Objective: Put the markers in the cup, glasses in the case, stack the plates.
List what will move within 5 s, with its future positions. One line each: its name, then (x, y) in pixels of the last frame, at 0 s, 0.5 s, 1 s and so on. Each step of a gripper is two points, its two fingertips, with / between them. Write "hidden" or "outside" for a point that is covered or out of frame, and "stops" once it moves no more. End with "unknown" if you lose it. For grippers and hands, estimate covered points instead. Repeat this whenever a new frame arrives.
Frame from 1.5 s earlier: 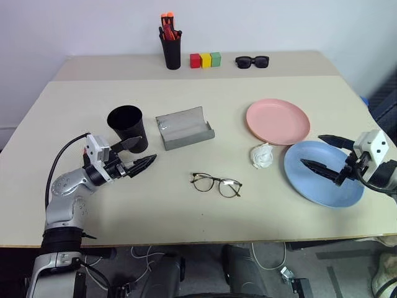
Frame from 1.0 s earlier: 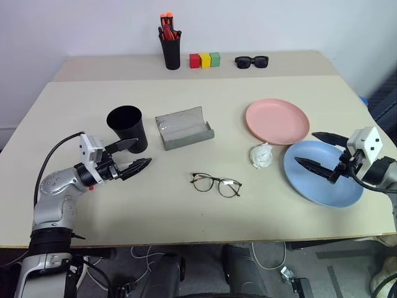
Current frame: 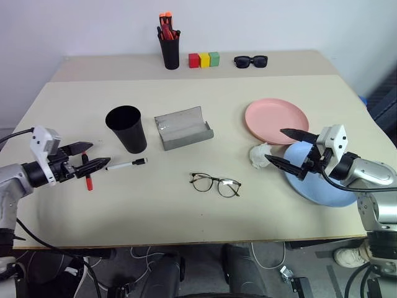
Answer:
red and black marker: (87, 171) (87, 171) (87, 171) (85, 165) (73, 147) (61, 129) (78, 113) (107, 118) (136, 124) stops
left gripper: (94, 144)/(111, 159) (93, 146)/(105, 156) (92, 148)/(98, 154) (91, 149)/(94, 153) (77, 133)/(79, 137) (62, 117)/(65, 120) (69, 88)/(80, 93) (86, 80)/(108, 87) (103, 71)/(135, 81) (128, 125)/(142, 142) (138, 150)/(150, 169)
right gripper: (280, 130)/(264, 155) (272, 130)/(260, 158) (265, 131)/(256, 161) (261, 133)/(254, 163) (263, 133)/(254, 162) (265, 132)/(255, 161) stops

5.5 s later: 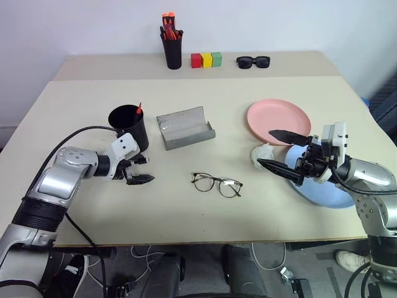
white marker with black cap: (127, 164) (132, 176) (131, 173) (134, 122) (122, 83) (120, 96) hidden hidden hidden (127, 137) (127, 137)
left gripper: (141, 155)/(154, 178) (149, 165)/(152, 169) (148, 161)/(151, 166) (147, 105)/(151, 109) (127, 59)/(132, 64) (120, 73)/(125, 75) (109, 70)/(140, 83) (167, 85)/(189, 104) (190, 118)/(207, 135) (198, 130)/(209, 142) (200, 140)/(205, 145)
right gripper: (269, 132)/(257, 160) (269, 132)/(257, 160) (268, 133)/(257, 161) (267, 139)/(260, 168) (268, 137)/(260, 166) (269, 135)/(260, 164) (269, 135)/(259, 163) (272, 134)/(261, 161) (280, 133)/(269, 160) stops

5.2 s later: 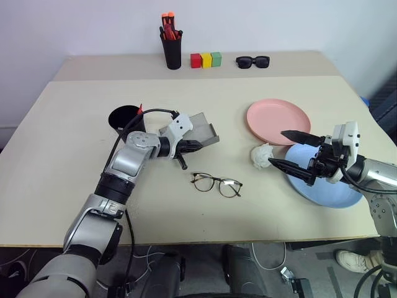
gray glasses case: (189, 135) (194, 138) (198, 143) stops
left gripper: (200, 143)/(203, 147) (201, 149)/(204, 152) (203, 152)/(205, 160) (208, 135)/(209, 162) (199, 124)/(206, 154) (139, 152)/(146, 181) (133, 152)/(141, 182) (131, 152)/(138, 182) (126, 156)/(134, 186) (128, 157)/(135, 186) (133, 153)/(140, 183)
right gripper: (280, 132)/(267, 159) (280, 132)/(267, 159) (280, 132)/(267, 159) (280, 132)/(268, 159) (272, 134)/(259, 162) (235, 143)/(225, 174) (224, 166)/(217, 187) (217, 174)/(214, 184) (213, 176)/(212, 181) (214, 168)/(210, 183) (217, 171)/(213, 185)

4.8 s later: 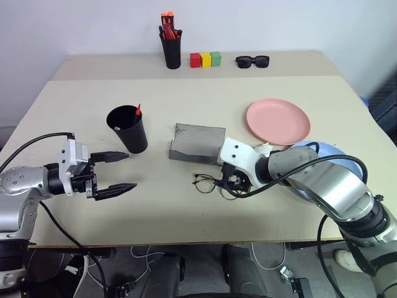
white marker with black cap: (127, 137) (127, 137) (127, 137) (127, 137) (127, 137) (127, 137) (123, 138) (118, 140) (118, 140) (118, 140) hidden
thin-framed eyeglasses: (217, 186) (217, 186) (218, 188) (218, 186) (221, 184) (228, 183) (217, 127) (192, 145) (193, 154) stops
left gripper: (130, 155)/(137, 184) (138, 151)/(145, 181) (133, 156)/(140, 186) (133, 154)/(140, 184) (133, 153)/(138, 184) (133, 151)/(138, 183) (133, 140)/(140, 170) (132, 144)/(140, 173) (131, 149)/(138, 179) (133, 136)/(144, 165) (157, 124)/(167, 141)
right gripper: (218, 168)/(213, 183) (215, 175)/(213, 189) (216, 179)/(216, 183) (217, 178)/(217, 182) (218, 176)/(218, 180) (226, 174)/(226, 178) (218, 122)/(217, 125) (192, 140)/(192, 143) (192, 149)/(192, 153) (205, 122)/(192, 139) (226, 113)/(213, 137)

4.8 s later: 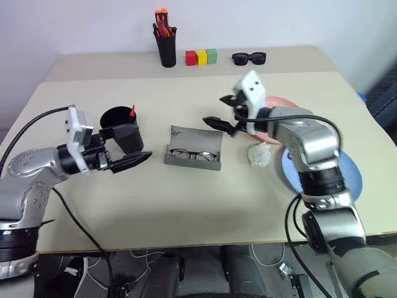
gray glasses case: (194, 148) (197, 149) (197, 149) (197, 149) (197, 149) (197, 149) (197, 149) (197, 149) (197, 149) (197, 149) (198, 156)
thin-framed eyeglasses: (194, 155) (197, 155) (197, 155) (197, 155) (197, 155) (197, 155) (197, 155) (197, 155) (197, 155) (197, 155) (197, 163)
left gripper: (138, 127)/(153, 153) (186, 120)/(189, 122) (193, 120)/(196, 123) (199, 121)/(203, 125) (196, 120)/(199, 123) (192, 122)/(195, 125) (189, 117)/(192, 120) (190, 116)/(193, 120) (192, 115)/(195, 117) (194, 112)/(196, 114) (196, 126)/(199, 129)
right gripper: (219, 99)/(202, 119) (238, 135)/(230, 165) (237, 136)/(228, 166) (236, 138)/(227, 168) stops

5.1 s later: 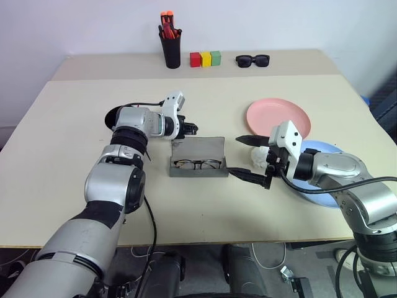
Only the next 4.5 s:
gray glasses case: (198, 158) (200, 163) (200, 165) (200, 169) (200, 174) stops
blue plate: (324, 174) (324, 174) (324, 174) (324, 174) (324, 174) (324, 174) (324, 174) (324, 174) (327, 175) (341, 161)
left gripper: (196, 126)/(198, 129) (198, 125)/(200, 129) (203, 134)/(205, 138) (206, 144)/(210, 148) (206, 160)/(209, 163) (209, 156)/(214, 161) (203, 127)/(215, 144) (191, 127)/(197, 156) (184, 124)/(190, 155) (185, 122)/(190, 154)
right gripper: (235, 138)/(224, 168) (235, 139)/(224, 169) (223, 157)/(214, 188) (215, 168)/(208, 200) (240, 139)/(227, 164) (251, 129)/(236, 154) (261, 128)/(246, 153) (290, 149)/(273, 169) (297, 173)/(285, 183) (319, 165)/(314, 172)

